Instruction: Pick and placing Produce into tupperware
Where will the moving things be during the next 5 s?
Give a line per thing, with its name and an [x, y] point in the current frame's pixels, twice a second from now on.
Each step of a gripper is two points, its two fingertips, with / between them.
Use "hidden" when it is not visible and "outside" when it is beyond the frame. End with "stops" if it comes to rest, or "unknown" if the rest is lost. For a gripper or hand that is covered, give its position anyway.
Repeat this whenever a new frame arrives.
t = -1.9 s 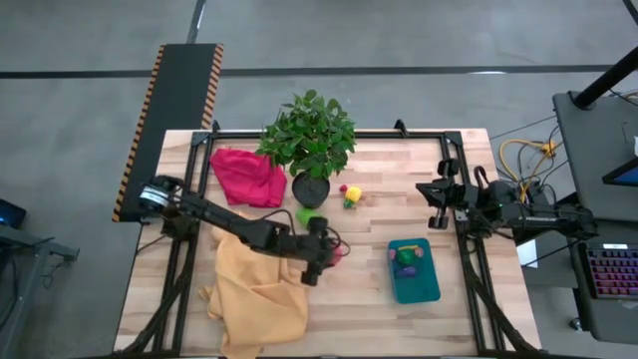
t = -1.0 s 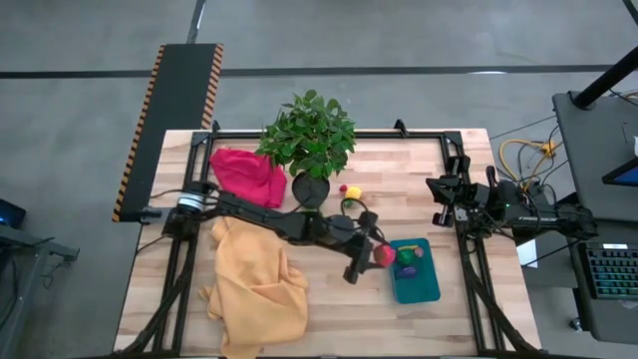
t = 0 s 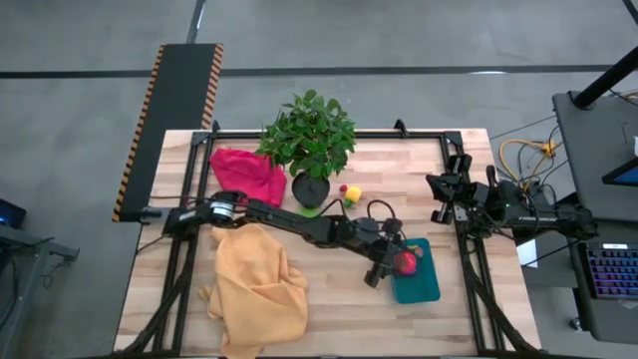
red toy tomato: [405, 263] [404, 263] [403, 263] [403, 262] [402, 262] [402, 261] [403, 261] [404, 262] [401, 269] [405, 285] [406, 291]
purple toy eggplant: [406, 272] [406, 272] [406, 272] [406, 272] [406, 272] [406, 272] [406, 272] [406, 272] [414, 278] [419, 282] [420, 283]
robot's left gripper: [413, 255]/[406, 272] [412, 255]/[405, 272] [410, 256]/[404, 272] [410, 254]/[403, 272] [409, 253]/[403, 271] [409, 253]/[402, 271] [409, 253]/[403, 271] [411, 254]/[405, 272] [415, 252]/[408, 273] [415, 247]/[407, 274] [389, 224]/[384, 245]

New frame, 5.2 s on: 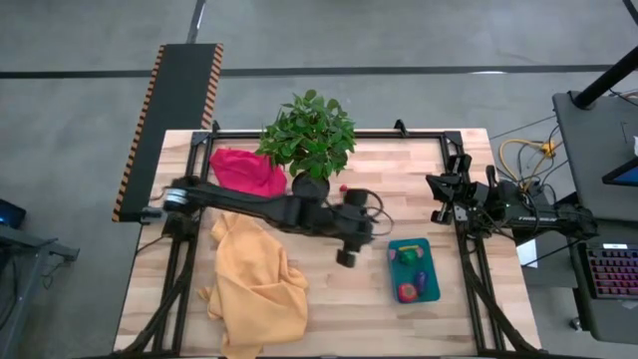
robot's left gripper: [377, 221]/[374, 236] [328, 201]/[328, 202] [271, 192]/[271, 192] [265, 207]/[265, 207] [285, 206]/[288, 221] [304, 214]/[305, 231] [307, 211]/[307, 228] [308, 210]/[308, 226] [311, 211]/[311, 227] stops

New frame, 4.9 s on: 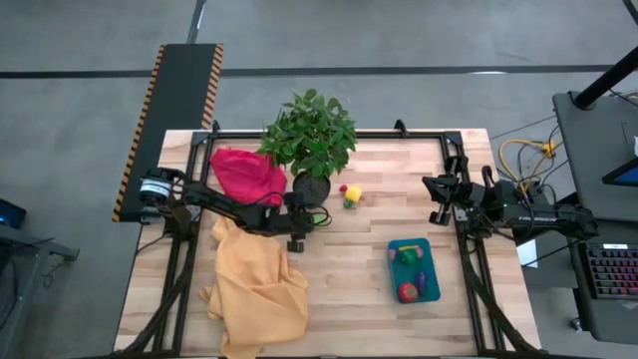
light green toy fruit: [315, 216] [318, 218] [324, 220] [341, 229] [374, 239] [394, 252] [405, 263] [405, 261] [406, 261] [402, 270] [402, 271]
robot's left gripper: [312, 215]/[312, 225] [312, 215]/[312, 224] [317, 217]/[317, 227] [337, 223]/[336, 234] [371, 231]/[369, 242] [399, 240]/[396, 250] [405, 254]/[401, 264] [405, 253]/[401, 263] [405, 253]/[401, 263] [406, 249]/[400, 264] [408, 236]/[403, 252]
robot's right gripper: [423, 178]/[423, 178] [423, 178]/[423, 178] [423, 178]/[423, 178] [425, 174]/[425, 174] [428, 166]/[428, 166] stops

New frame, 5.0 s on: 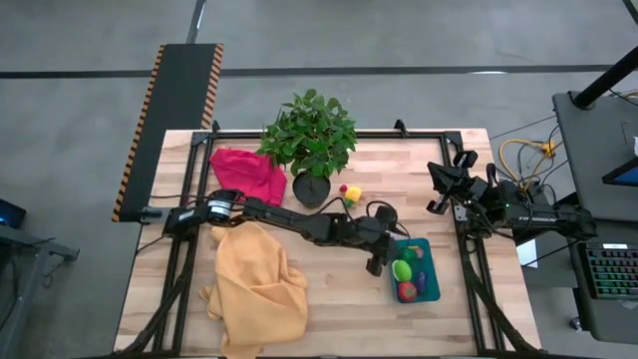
robot's left gripper: [408, 236]/[403, 252] [384, 234]/[381, 244] [338, 231]/[337, 232] [276, 208]/[275, 209] [256, 218]/[256, 219] [235, 208]/[235, 209] [245, 218]/[245, 219] stops
robot's right gripper: [429, 164]/[429, 163] [429, 164]/[429, 164] [427, 164]/[427, 164] [425, 165]/[425, 165] [423, 165]/[423, 165] [423, 166]/[423, 166] [420, 168]/[420, 168] [417, 168]/[417, 168] [392, 192]/[394, 180] [368, 188]/[370, 171] [356, 197]/[352, 181]

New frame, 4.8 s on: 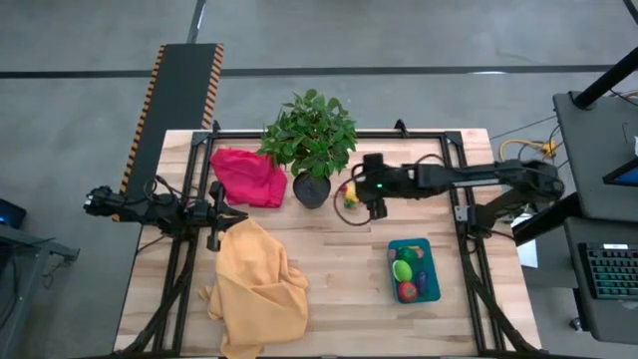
robot's right gripper: [358, 195]/[357, 177] [353, 204]/[349, 189] stops

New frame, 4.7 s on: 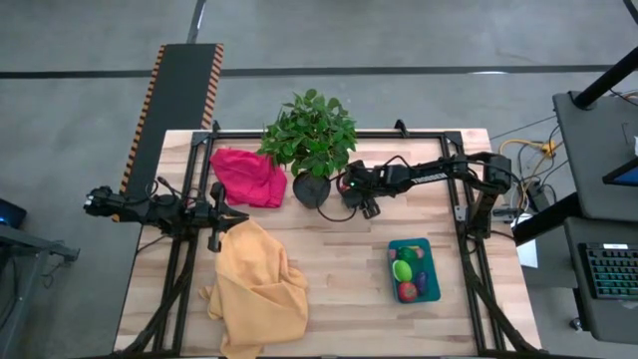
robot's right gripper: [354, 199]/[349, 187] [355, 199]/[351, 187] [361, 199]/[358, 187] [375, 202]/[374, 188] [392, 230]/[391, 215] [415, 257]/[414, 242] [416, 265]/[417, 251] [415, 267]/[417, 246] [378, 242]/[380, 221] [355, 200]/[357, 182] [343, 201]/[344, 181]

